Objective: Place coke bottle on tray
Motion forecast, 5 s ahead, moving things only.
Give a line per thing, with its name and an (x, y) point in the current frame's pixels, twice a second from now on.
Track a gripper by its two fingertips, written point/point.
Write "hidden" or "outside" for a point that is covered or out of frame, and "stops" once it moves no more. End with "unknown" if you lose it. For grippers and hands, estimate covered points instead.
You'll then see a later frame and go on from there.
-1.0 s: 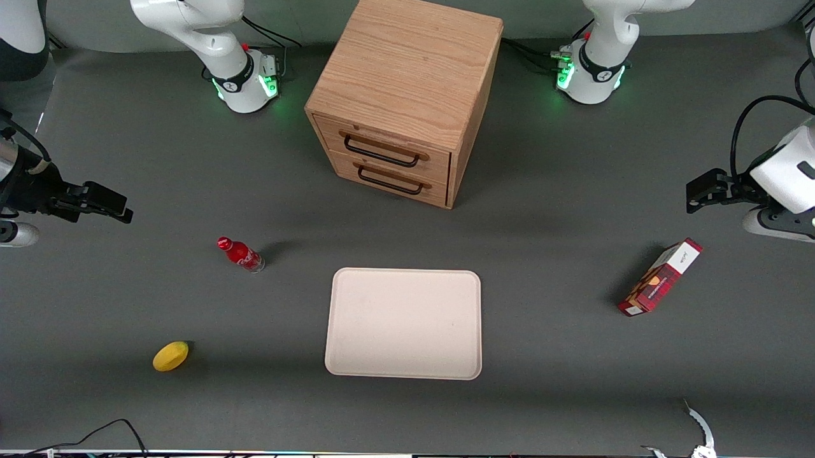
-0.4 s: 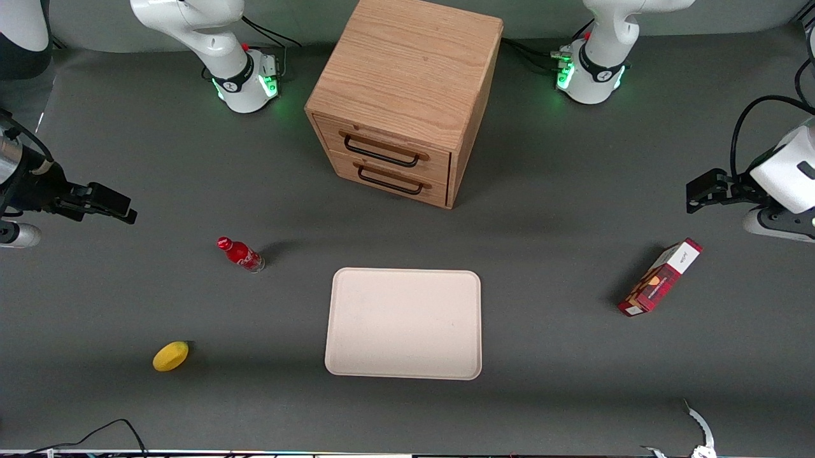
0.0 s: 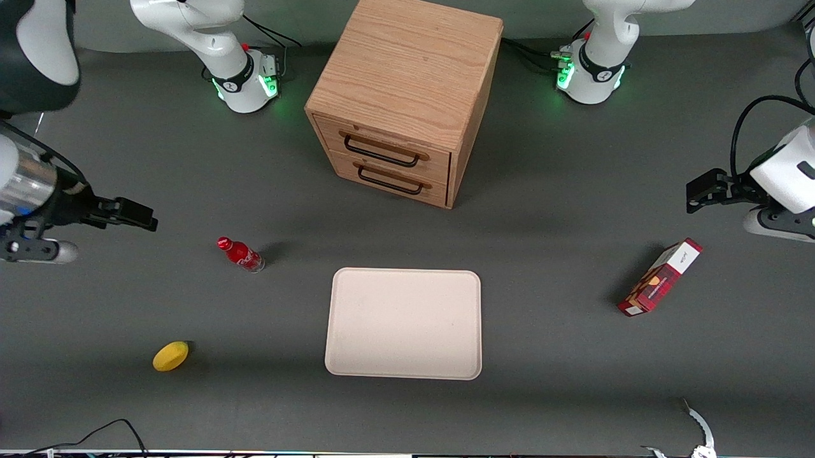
red coke bottle: (241, 254) (241, 254) (241, 254) (241, 254) (241, 254) (238, 254) (179, 220) (215, 249) (257, 279) (292, 304) (328, 329)
gripper: (108, 223)/(154, 226) (165, 251)/(204, 253) (196, 250)/(232, 251) (206, 245)/(239, 244) (219, 245)/(232, 245) (217, 244)/(229, 244) (144, 207)/(161, 206) (149, 217)/(166, 217) (258, 290)/(273, 290) (304, 315)/(318, 315) (317, 325)/(330, 325)

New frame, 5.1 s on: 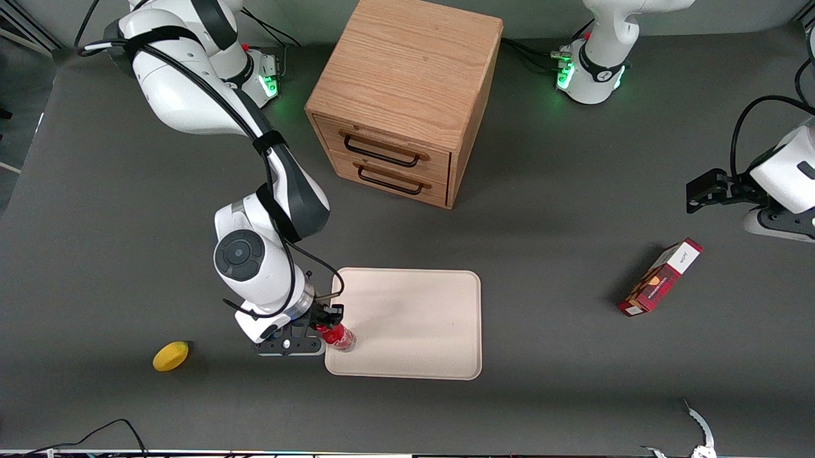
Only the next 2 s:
gripper: (318, 326)/(331, 326) (314, 327)/(339, 326) (278, 317)/(320, 317) (178, 252)/(226, 250) (129, 202)/(177, 203)

